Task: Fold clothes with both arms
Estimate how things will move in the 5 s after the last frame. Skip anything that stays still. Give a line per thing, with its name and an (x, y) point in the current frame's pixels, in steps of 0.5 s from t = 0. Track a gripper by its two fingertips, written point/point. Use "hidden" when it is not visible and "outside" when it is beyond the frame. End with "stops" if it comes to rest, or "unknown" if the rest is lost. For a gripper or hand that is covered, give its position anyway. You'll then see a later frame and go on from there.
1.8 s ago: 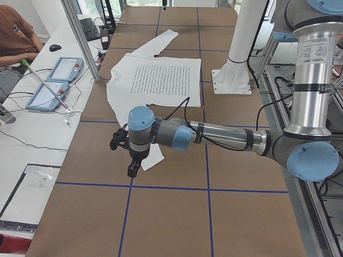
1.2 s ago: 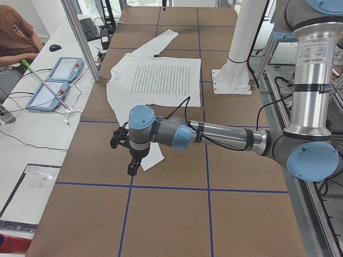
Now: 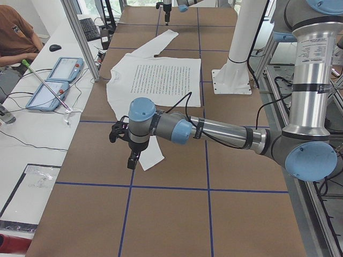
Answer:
robot's right gripper: (167, 26)/(169, 23) (168, 29)/(169, 26) (168, 30)/(169, 27) (168, 32)/(170, 28) (169, 31)/(169, 31) (169, 31)/(169, 31) (167, 29)/(167, 29) (155, 30)/(155, 30) (142, 47)/(142, 47) (142, 66)/(142, 66) (146, 77)/(146, 77)

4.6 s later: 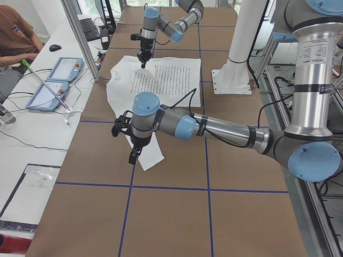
robot's left gripper: (134, 162)/(142, 146) (136, 161)/(144, 145) (137, 161)/(145, 145) (140, 166)/(146, 150) (146, 166)/(151, 151) (140, 170)/(144, 156) (141, 172)/(144, 160) (143, 171)/(145, 161) (143, 172)/(146, 163) (145, 171)/(147, 163) (145, 165)/(145, 163)
robot's right gripper: (143, 68)/(143, 68) (146, 78)/(146, 78) (144, 81)/(147, 80) (141, 71)/(148, 70) (144, 41)/(152, 41) (147, 31)/(155, 31) stops

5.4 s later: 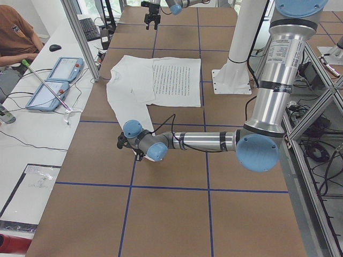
white long-sleeved shirt: (147, 89) (149, 87) (151, 84) (153, 81) stops
robot's left gripper: (144, 153)/(144, 153) (141, 113)/(141, 113) (148, 74)/(148, 74) (152, 53)/(152, 53) (156, 49)/(156, 49) (154, 52)/(154, 50) (154, 52)/(154, 44) (153, 55)/(153, 47) (154, 64)/(155, 56) (156, 69)/(157, 60) (156, 71)/(157, 62)
robot's right gripper: (148, 30)/(155, 30) (149, 29)/(156, 28) (153, 24)/(158, 23) (155, 23)/(160, 21) (156, 23)/(161, 21) (156, 23)/(161, 21) (157, 22)/(162, 20) (163, 27)/(170, 26) (176, 44)/(183, 43) (188, 56)/(196, 54) (193, 60)/(200, 57)

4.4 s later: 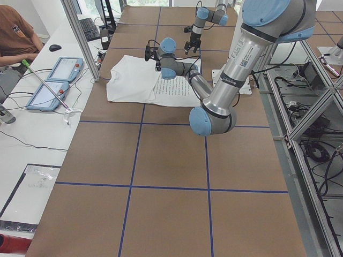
robot's left gripper: (156, 69)/(157, 60) (156, 71)/(157, 62) (156, 71)/(157, 62) (157, 72)/(157, 62) (159, 77)/(159, 68) (179, 92)/(176, 83) (192, 102)/(188, 94) (199, 105)/(194, 98) (201, 108)/(197, 102) (199, 105)/(199, 105) (202, 97)/(202, 97)
robot's right gripper: (187, 55)/(194, 53) (192, 59)/(200, 57) (195, 61)/(202, 59) (198, 61)/(200, 60) (200, 60)/(200, 60) (199, 59)/(199, 59) stops

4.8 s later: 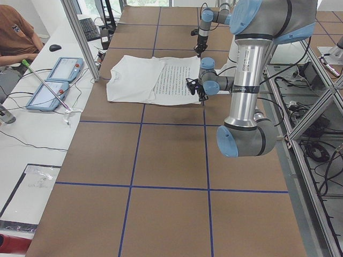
white long-sleeved shirt: (155, 80) (154, 80) (153, 80) (151, 80) (146, 79) (143, 79) stops
robot's left gripper: (200, 101)/(200, 101) (208, 89)/(208, 89) (201, 76)/(201, 76) (166, 78)/(166, 78) (142, 88)/(142, 88) (129, 93)/(129, 92) (124, 97)/(124, 97) (123, 97)/(123, 97) (123, 100)/(122, 93) stops
robot's right gripper: (199, 57)/(199, 57) (203, 53)/(203, 53) (192, 46)/(192, 46) (166, 45)/(166, 45) (145, 49)/(145, 49) (135, 53)/(135, 53) (132, 52)/(132, 52) (131, 53)/(132, 53) (128, 51)/(134, 50) (146, 54)/(153, 53) (155, 55)/(162, 54)

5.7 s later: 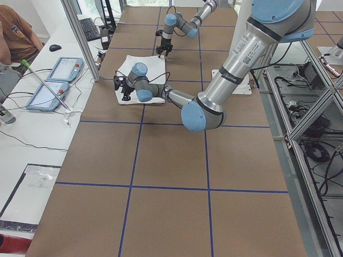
white long-sleeved shirt: (141, 80) (142, 79) (144, 78) (156, 75) (167, 72) (171, 70) (171, 70) (171, 70) (171, 70) (168, 74) (165, 77)
robot's left gripper: (123, 100)/(123, 93) (123, 101)/(123, 95) (124, 98)/(123, 91) (137, 88)/(136, 80) (162, 85)/(159, 77) (176, 92)/(173, 85) (180, 95)/(176, 88) (177, 95)/(173, 88) (173, 95)/(171, 93) (159, 94)/(159, 94) (129, 92)/(129, 92)
robot's right gripper: (159, 58)/(166, 56) (162, 58)/(163, 57) (169, 53)/(169, 53) (195, 50)/(195, 50) (204, 51)/(207, 48) (183, 46)/(190, 42) (169, 41)/(176, 38) stops

